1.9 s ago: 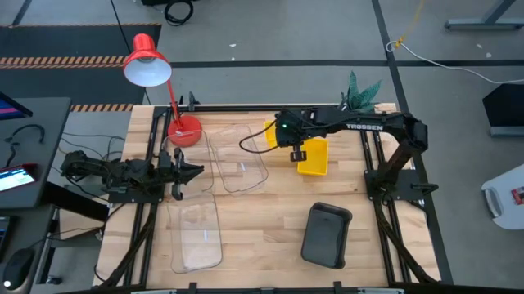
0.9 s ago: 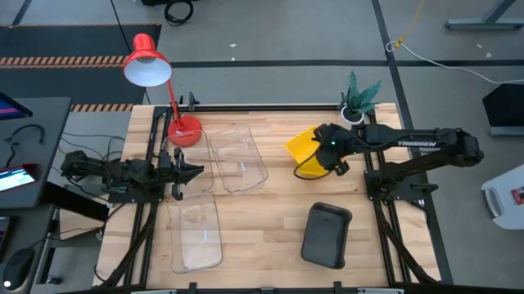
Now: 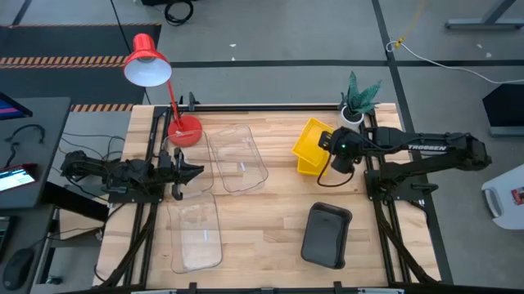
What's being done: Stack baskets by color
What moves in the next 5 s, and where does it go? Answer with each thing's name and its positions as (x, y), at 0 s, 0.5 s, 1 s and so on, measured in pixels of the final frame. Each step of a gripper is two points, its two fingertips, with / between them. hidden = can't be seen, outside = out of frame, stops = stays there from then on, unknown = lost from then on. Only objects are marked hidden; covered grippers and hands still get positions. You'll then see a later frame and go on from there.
yellow basket: (315, 142) (317, 146) (316, 151) (314, 157) stops
robot's left gripper: (203, 168)/(203, 169) (203, 168)/(203, 170) (203, 168)/(203, 170) (203, 168)/(203, 169) (203, 168)/(203, 169) (203, 168)/(203, 169) (203, 168)/(203, 169) (203, 168)/(203, 169) (201, 177)/(200, 178) (207, 182)/(206, 184) (211, 202)/(211, 205)
robot's right gripper: (325, 149)/(325, 149) (331, 152)/(331, 152) (327, 157)/(327, 157) (327, 163)/(323, 162) (322, 165)/(317, 162) (300, 156)/(300, 149) (300, 157)/(301, 150) (306, 162)/(307, 156) (311, 169)/(312, 162) (314, 167)/(314, 164) (327, 153)/(327, 152)

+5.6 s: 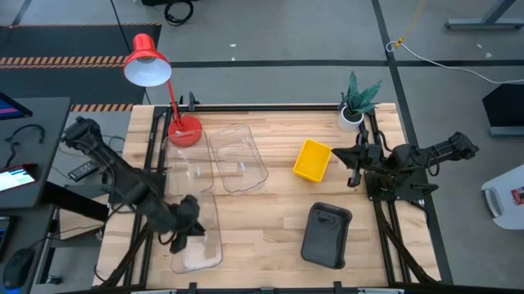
clear plastic basket: (195, 233) (195, 233) (195, 233) (195, 233) (195, 233) (195, 229) (195, 218) (195, 208) (192, 193) (187, 175) (183, 160)
robot's left gripper: (205, 233)/(205, 235) (199, 252)/(199, 254) (201, 260)/(203, 269) (200, 264)/(202, 279) (202, 264)/(204, 275) (201, 269)/(201, 272) (195, 268)/(195, 268) (192, 256)/(192, 257) (201, 240)/(201, 240) (189, 217)/(189, 217) (184, 199)/(184, 200)

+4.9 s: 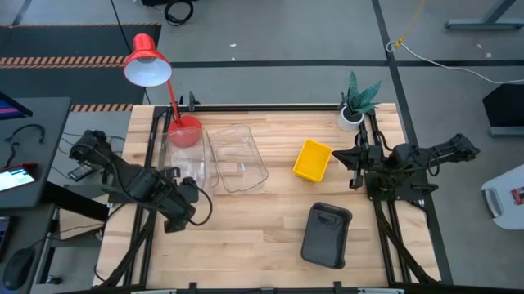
clear plastic basket: (183, 161) (181, 156) (179, 152) (182, 149) (186, 148) (187, 153) (193, 175) (199, 188) stops
clear plastic basket: (192, 162) (192, 162) (192, 162) (192, 162) (192, 162) (192, 163) (196, 178) (200, 189) stops
robot's left gripper: (185, 203)/(185, 203) (184, 192)/(185, 192) (186, 188)/(186, 189) (191, 185)/(191, 185) (194, 184)/(194, 184) (194, 188)/(194, 188) (201, 202)/(201, 202) (204, 216)/(205, 217) (206, 208)/(208, 217) (227, 191)/(228, 198) (244, 181)/(246, 189)

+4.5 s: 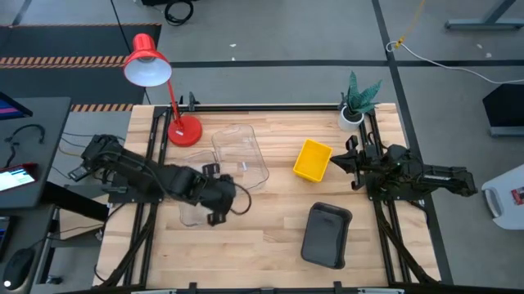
clear plastic basket: (240, 159) (240, 159) (240, 159) (240, 159) (243, 155) (239, 156) (220, 162) (201, 166) (181, 170) (188, 179) (194, 183)
robot's left gripper: (227, 191)/(228, 198) (244, 181)/(246, 189) (247, 180)/(250, 190) (248, 186)/(249, 190) (248, 187)/(248, 188) (244, 193)/(244, 193) (227, 213)/(227, 213) (220, 220)/(220, 221) (196, 208)/(196, 208) (203, 222)/(203, 222) (204, 215)/(206, 223)

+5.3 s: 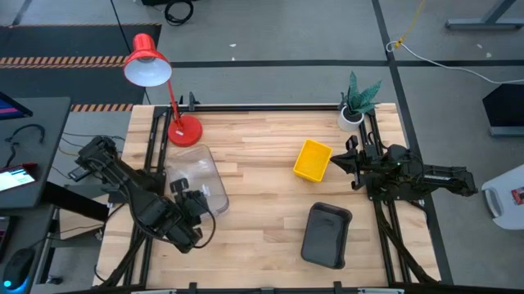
clear plastic basket: (200, 185) (200, 185) (200, 185) (201, 185) (205, 183) (209, 181) (215, 179) (224, 176) stops
clear plastic basket: (201, 186) (201, 186) (201, 186) (201, 186) (206, 184) (210, 182) (216, 180) (224, 176) stops
clear plastic basket: (196, 183) (197, 183) (198, 184) (200, 183) (205, 182) (209, 180) (215, 178) (224, 175) stops
robot's left gripper: (200, 202)/(203, 212) (201, 187)/(203, 192) (219, 198)/(219, 198) (205, 179)/(205, 179) (210, 184)/(210, 184) (220, 181)/(220, 181) (236, 177)/(236, 177) (246, 174)/(246, 174) (233, 171)/(233, 171) (219, 172)/(219, 172) (213, 170)/(213, 170)

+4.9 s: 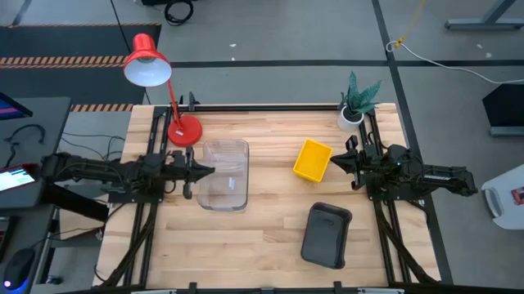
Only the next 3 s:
robot's left gripper: (214, 170)/(214, 170) (210, 176)/(210, 176) (211, 181)/(210, 182) stops

